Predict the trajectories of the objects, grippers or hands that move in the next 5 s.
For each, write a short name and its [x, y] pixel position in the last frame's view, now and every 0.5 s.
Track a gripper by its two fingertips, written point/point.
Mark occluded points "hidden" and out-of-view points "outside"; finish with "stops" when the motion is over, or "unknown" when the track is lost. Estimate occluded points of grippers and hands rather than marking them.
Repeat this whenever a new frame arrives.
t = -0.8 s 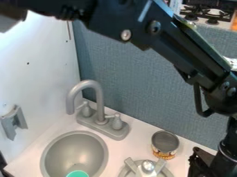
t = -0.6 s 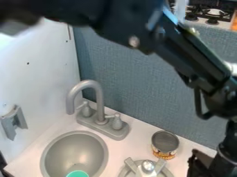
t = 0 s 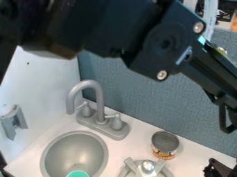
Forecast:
yellow plastic toy: hidden hidden hidden hidden hidden hidden [187, 169] [195, 173] [197, 175] [190, 172] [186, 171]
black robot gripper: outside outside outside outside outside outside [175, 164]/[197, 176] [184, 171]/[206, 176] [188, 174]/[210, 176] [184, 170]/[207, 176] [182, 167]/[206, 176]

